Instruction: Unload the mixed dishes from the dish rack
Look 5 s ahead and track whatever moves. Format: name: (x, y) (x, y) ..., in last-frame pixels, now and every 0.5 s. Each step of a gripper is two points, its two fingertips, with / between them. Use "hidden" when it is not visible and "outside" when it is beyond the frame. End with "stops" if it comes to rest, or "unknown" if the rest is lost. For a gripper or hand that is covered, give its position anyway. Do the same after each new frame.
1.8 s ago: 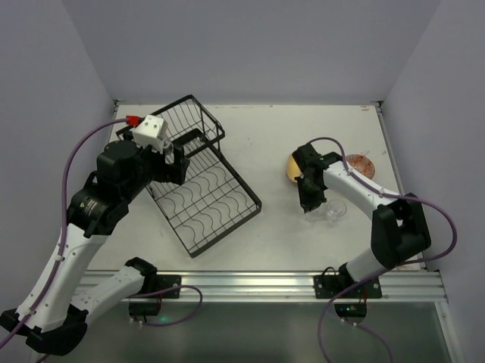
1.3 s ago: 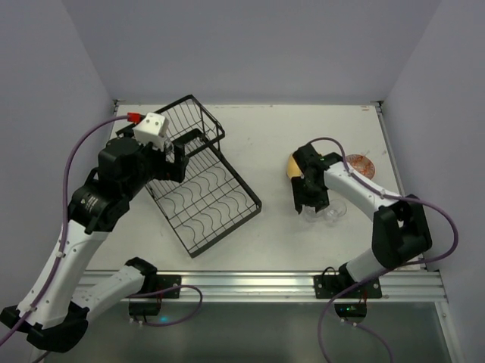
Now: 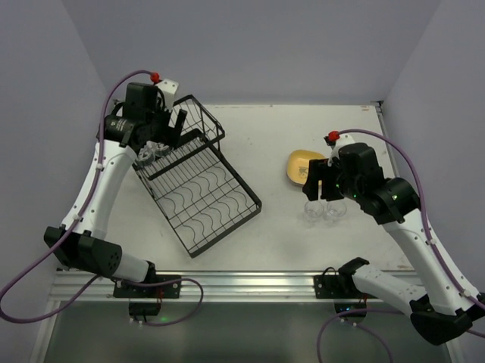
clear drinking glass: (161, 144) (161, 144) hidden hidden (207, 133) (238, 160) (248, 159) (264, 156) (281, 177) (291, 202) (290, 208)
robot's left gripper: (147, 127)/(176, 137) (149, 136)/(175, 145) (155, 134)/(171, 139) (165, 115)/(180, 120) (212, 130)/(216, 145) (238, 150)/(236, 165) (244, 152)/(243, 166) (240, 140)/(245, 163) (171, 135)/(201, 142) (146, 147)/(181, 153) (139, 152)/(174, 157)
robot's right gripper: (304, 189)/(325, 185) (302, 190)/(322, 186) (302, 190)/(322, 186) (302, 188)/(322, 185) (271, 171)/(276, 163) (258, 174)/(255, 162) (257, 172)/(253, 164) (256, 165)/(256, 165) (280, 169)/(281, 169) (282, 205)/(283, 205) (282, 210)/(283, 209)

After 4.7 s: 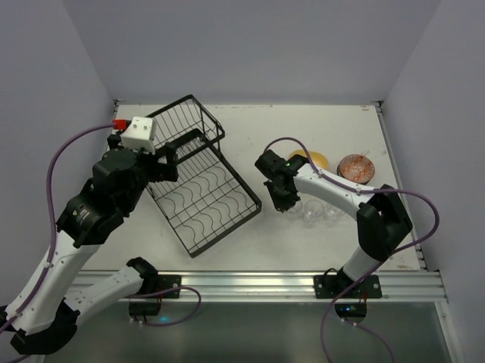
clear drinking glass: hidden hidden hidden (142, 153) (142, 153) (142, 153) (142, 153) (144, 152) (148, 151) (154, 145) (163, 127)
robot's left gripper: (142, 149)/(177, 154) (137, 153)/(172, 158) (134, 141)/(169, 144) (124, 126)/(157, 128) (138, 134)/(167, 143) (129, 138)/(158, 147) (127, 138)/(155, 146) (137, 140)/(151, 144) (143, 138)/(157, 142) (147, 130)/(161, 134) (147, 110)/(162, 115)
robot's right gripper: (284, 210)/(284, 210) (280, 211)/(281, 211) (277, 208)/(292, 203) (282, 201)/(307, 193) (282, 201)/(307, 193) (280, 205)/(304, 196) (279, 207)/(303, 197) (278, 207)/(303, 197) (278, 207)/(303, 197) (276, 203)/(301, 193) (256, 183)/(277, 173)

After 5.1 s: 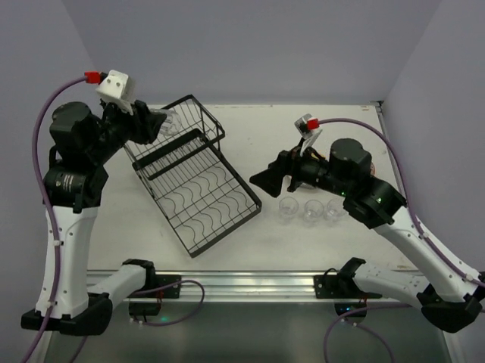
clear drinking glass: (165, 123) (181, 135) (195, 145) (195, 145) (208, 145) (254, 171) (303, 219) (304, 228) (303, 232) stops
robot's left gripper: (150, 108)/(165, 114) (171, 123)/(180, 133) (178, 131)/(184, 142) (178, 131)/(184, 142) (167, 120)/(184, 138) (109, 129)/(145, 129) (110, 154)/(144, 152) (103, 156)/(139, 153) (104, 157)/(140, 154) (107, 172)/(141, 168) (116, 178)/(149, 174)
robot's right gripper: (251, 178)/(268, 165) (225, 167)/(228, 151) (220, 157)/(217, 145) (210, 150)/(210, 150) (216, 152)/(216, 152) (259, 166)/(259, 165) (298, 223)/(298, 223) (295, 232)/(296, 232) (288, 235)/(304, 230) (331, 168)/(364, 173) (366, 189)/(399, 194)

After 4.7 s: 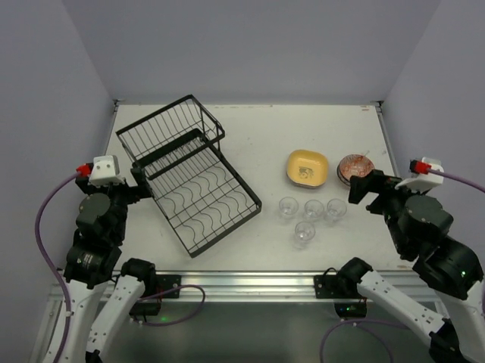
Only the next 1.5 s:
robot's right gripper: (353, 175)/(386, 181) (362, 194)/(396, 198) stops

